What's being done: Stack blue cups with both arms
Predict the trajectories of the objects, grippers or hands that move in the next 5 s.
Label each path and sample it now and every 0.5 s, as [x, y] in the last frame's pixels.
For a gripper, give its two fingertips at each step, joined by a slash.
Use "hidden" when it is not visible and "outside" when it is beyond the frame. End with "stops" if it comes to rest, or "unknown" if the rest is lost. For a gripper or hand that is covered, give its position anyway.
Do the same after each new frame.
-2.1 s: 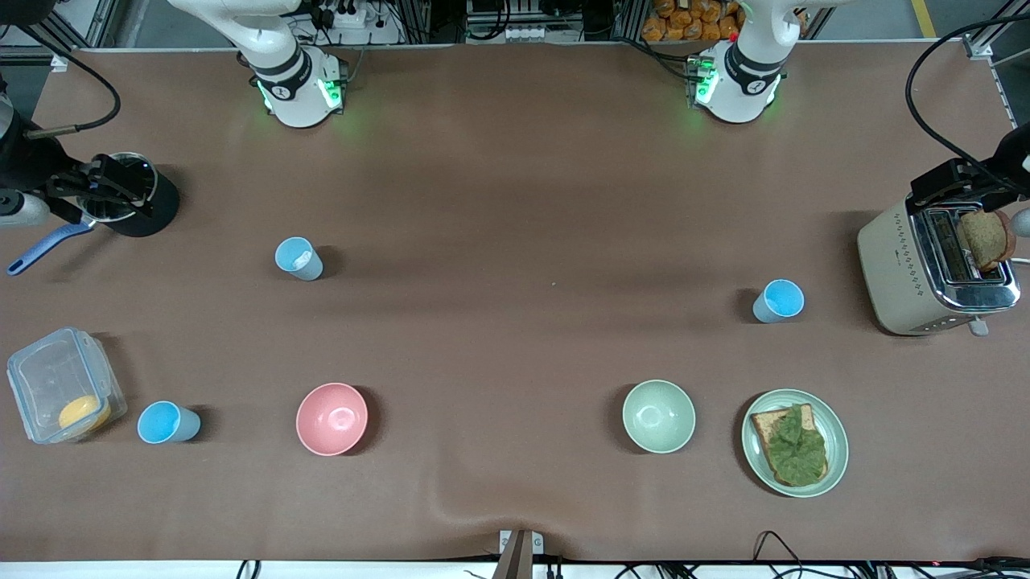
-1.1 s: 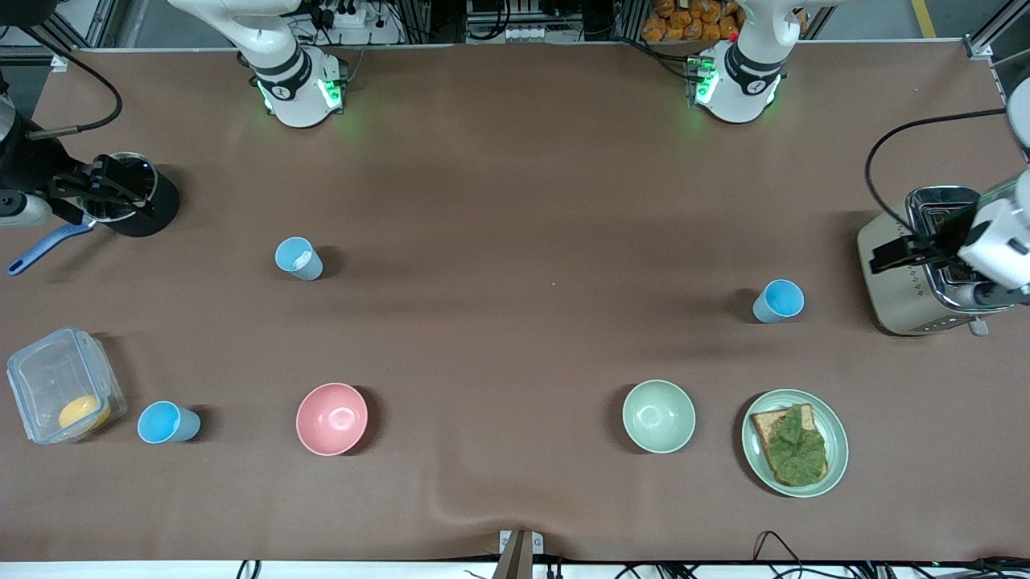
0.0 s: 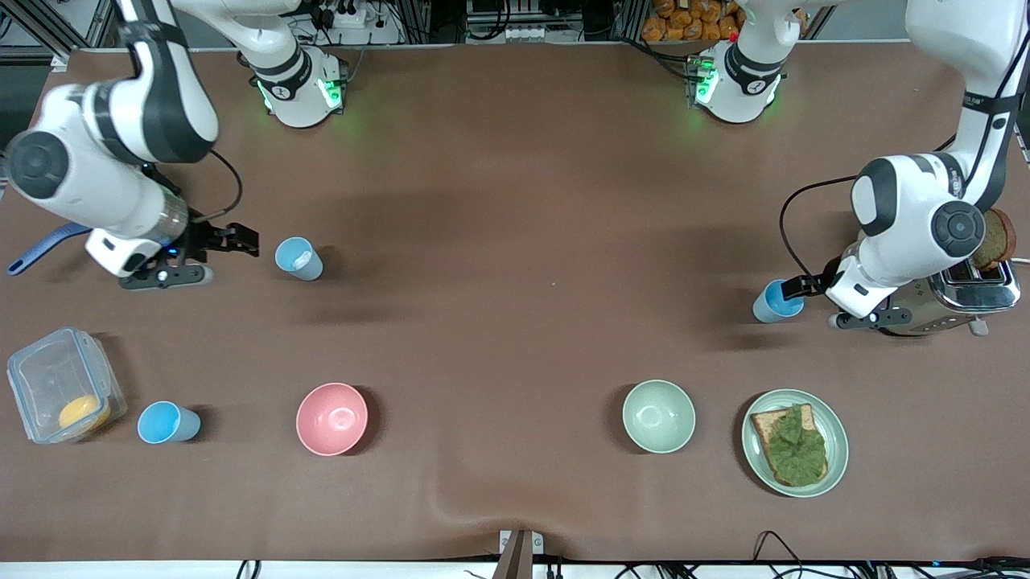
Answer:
pale blue cup: [299, 259] [299, 259] [299, 259] [299, 259] [303, 260] [326, 260] [403, 241] [476, 227] [502, 232] stops
bright blue cup: [779, 301] [779, 301] [780, 302] [788, 303] [800, 301] [796, 296] [790, 291] [783, 288] [775, 287] [754, 284] [734, 281]
robot's left gripper: [786, 297]/[829, 293] [783, 300]/[824, 296] [789, 301]/[806, 299] [805, 304]/[806, 303] [830, 299]/[832, 299] [818, 296]/[820, 296] [812, 291]/[814, 291] [808, 290]/[809, 290] [799, 289]/[801, 289] [777, 285]/[778, 285] [758, 281]/[759, 281]
robot's right gripper: [205, 257]/[253, 251] [239, 262]/[282, 257] [249, 261]/[291, 257] [257, 263]/[295, 258] [275, 262]/[283, 261] [302, 263]/[303, 263] [376, 246]/[378, 246] [458, 221]/[460, 221] [483, 230]/[484, 230] [476, 231]/[489, 231] [437, 230]/[483, 234]

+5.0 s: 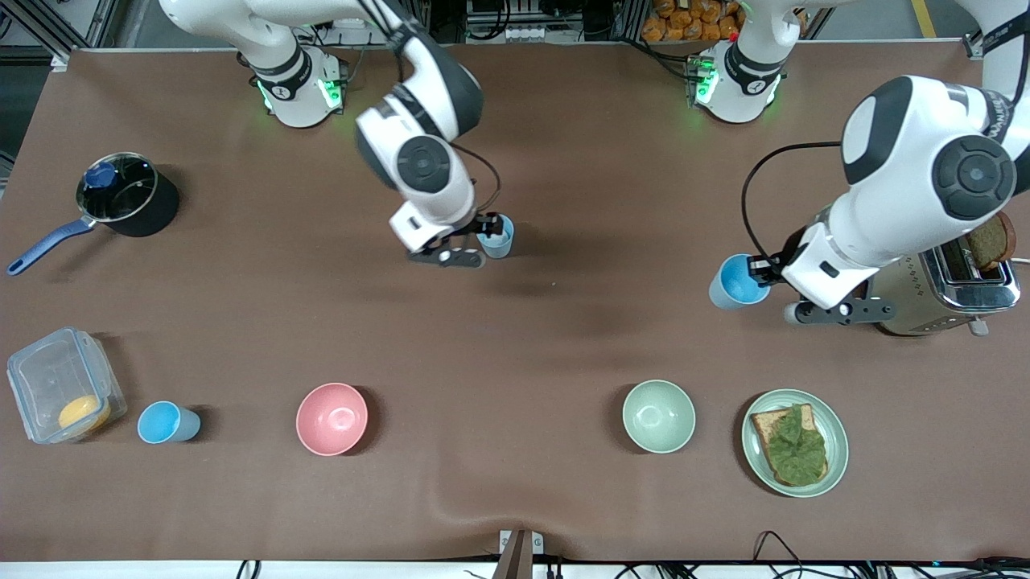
bright blue cup: [739, 281] [691, 270] [632, 250] [561, 229] [509, 211] [491, 221] stops
robot's left gripper: [761, 282]/[762, 282] [712, 269]/[713, 269] [651, 245]/[653, 245] [578, 220]/[580, 220] [529, 199]/[530, 199] [507, 208]/[509, 207] [505, 211]/[506, 211] [496, 219]/[517, 212] [531, 259]/[577, 238] [701, 291]/[752, 268] [832, 258]/[890, 241]
robot's right gripper: [444, 229]/[486, 232] [354, 259]/[406, 264] [195, 257]/[252, 260] [134, 209]/[194, 209] [124, 215]/[183, 215] [124, 218]/[183, 217] [117, 221]/[177, 221] [112, 227]/[172, 227] [118, 224]/[178, 224] [112, 222]/[179, 218] [108, 223]/[176, 219]

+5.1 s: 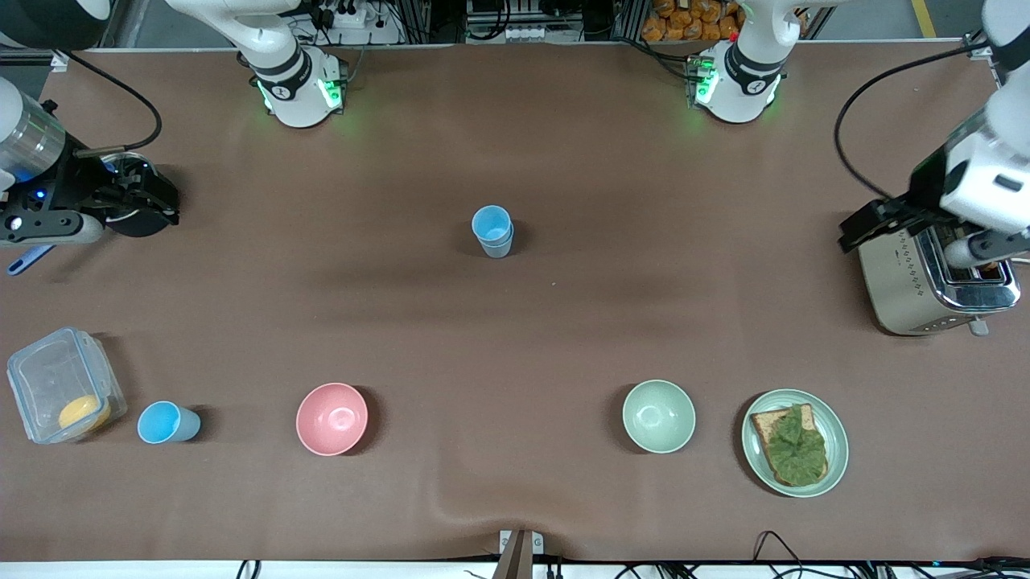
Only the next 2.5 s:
robot's left gripper: [846, 247]/[905, 232] [870, 223]/[935, 213] stops

